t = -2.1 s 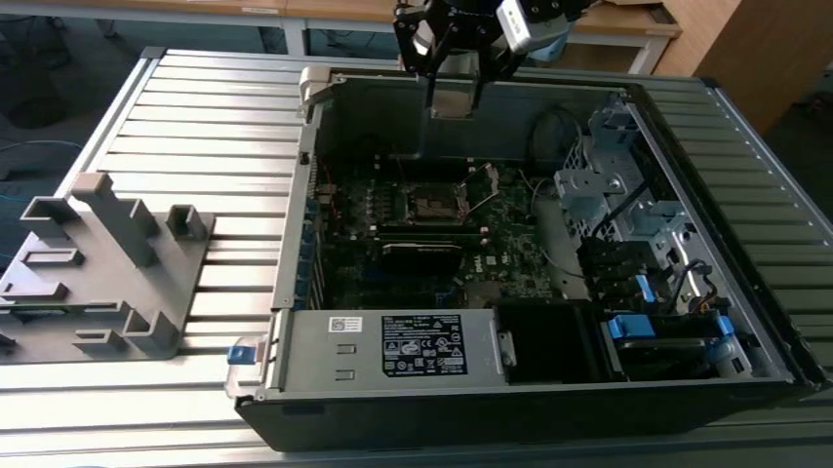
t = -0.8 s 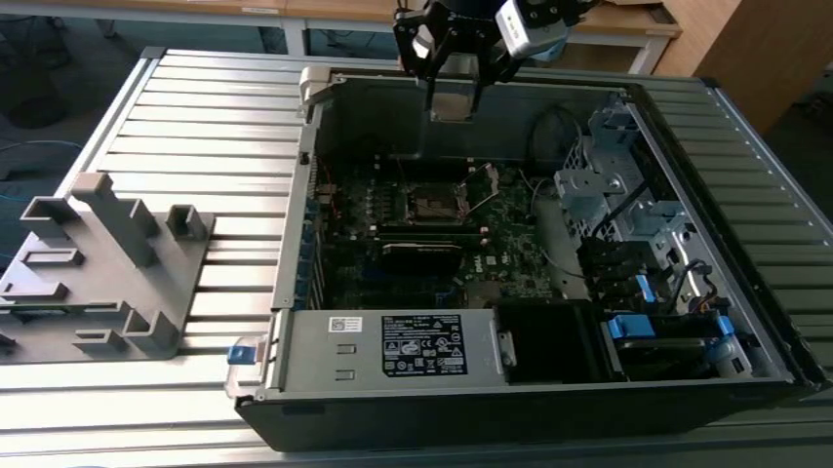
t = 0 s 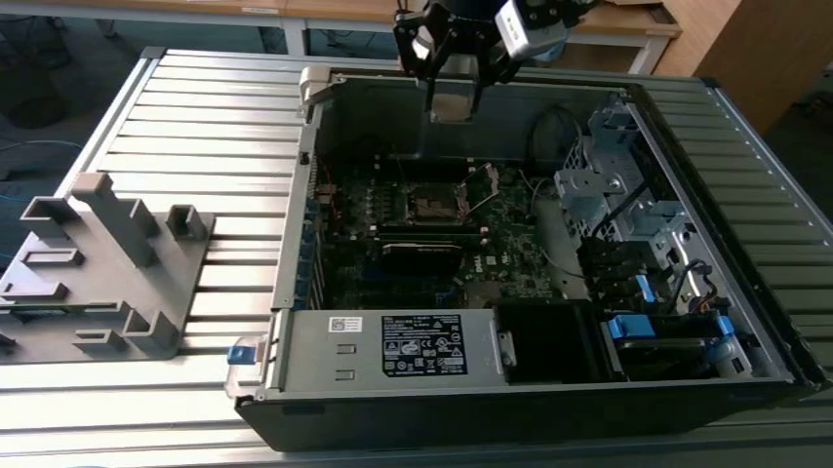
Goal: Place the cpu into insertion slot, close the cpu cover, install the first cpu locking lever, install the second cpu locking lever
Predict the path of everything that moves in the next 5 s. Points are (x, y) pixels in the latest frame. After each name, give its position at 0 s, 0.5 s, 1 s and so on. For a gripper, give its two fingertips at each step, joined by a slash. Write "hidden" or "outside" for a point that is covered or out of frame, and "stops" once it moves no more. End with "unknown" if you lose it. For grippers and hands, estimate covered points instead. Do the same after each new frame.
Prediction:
square silver CPU: (450, 108) (450, 109) (450, 111) (450, 113) (449, 116) (449, 118) (449, 118) (449, 118) (448, 122) (447, 127) (447, 131)
gripper: (469, 110)/(430, 108) (469, 111)/(430, 109) (468, 112)/(430, 109) (468, 115)/(429, 112) (467, 118)/(429, 116) (467, 119)/(429, 117) (466, 121)/(429, 118) (466, 121)/(429, 118) (466, 124)/(428, 121) (465, 130)/(427, 127) (464, 135)/(427, 133)

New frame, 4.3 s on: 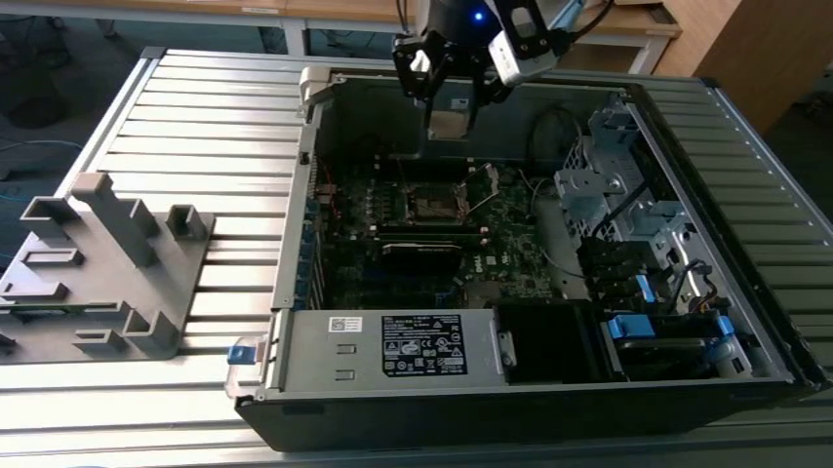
square silver CPU: (448, 125) (447, 129) (446, 133) (446, 138) (445, 141) (445, 142) (444, 143) (444, 144) (443, 149) stops
gripper: (465, 127)/(428, 125) (464, 133)/(427, 131) (464, 135)/(427, 133) (462, 140)/(426, 138) (462, 143)/(425, 141) (461, 144)/(425, 142) (461, 144)/(425, 142) (461, 147)/(425, 144) stops

